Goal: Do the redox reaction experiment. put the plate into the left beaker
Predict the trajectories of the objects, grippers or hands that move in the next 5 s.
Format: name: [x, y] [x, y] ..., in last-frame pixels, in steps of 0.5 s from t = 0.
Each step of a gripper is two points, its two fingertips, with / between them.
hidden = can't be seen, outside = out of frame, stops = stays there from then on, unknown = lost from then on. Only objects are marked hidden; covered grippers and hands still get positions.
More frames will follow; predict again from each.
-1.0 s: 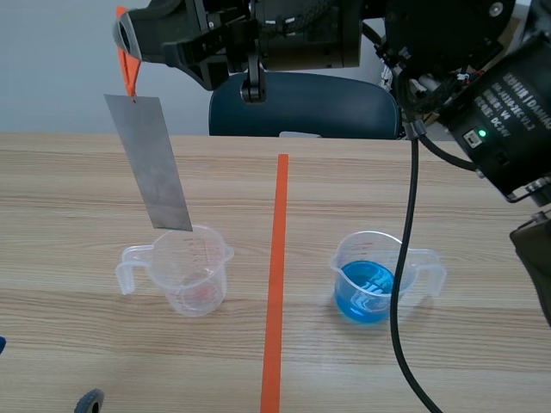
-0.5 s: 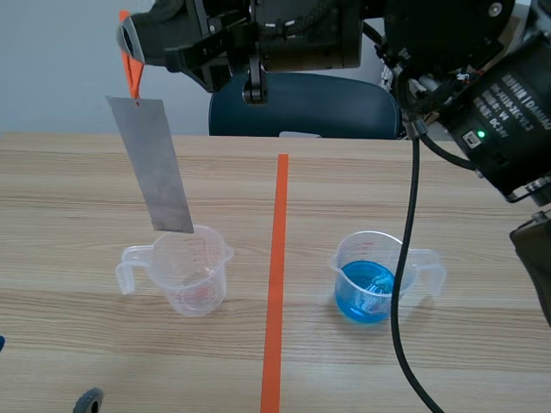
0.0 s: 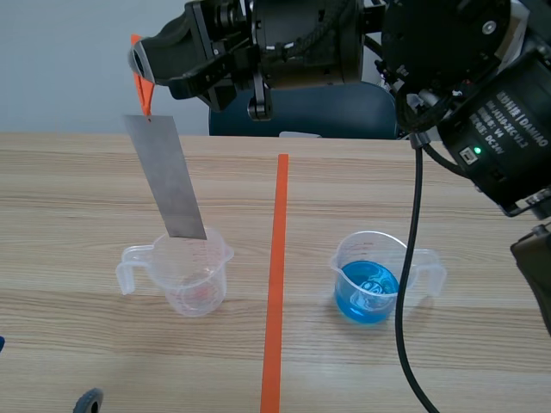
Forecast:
metal plate with orange loop: [167, 176] [173, 172] [173, 184] [173, 189] [183, 203] [188, 224] [182, 232] [179, 240] [179, 243] [177, 255] [178, 269]
robot's right gripper: [143, 56]/[144, 56] [148, 57]/[149, 57] [146, 72]/[147, 71] [147, 75]/[148, 74] [146, 107]/[147, 106] [163, 141]/[164, 140] [148, 156]/[149, 155] [145, 172]/[146, 171] [145, 184]/[146, 183] [131, 212]/[165, 165] [125, 209]/[179, 145]

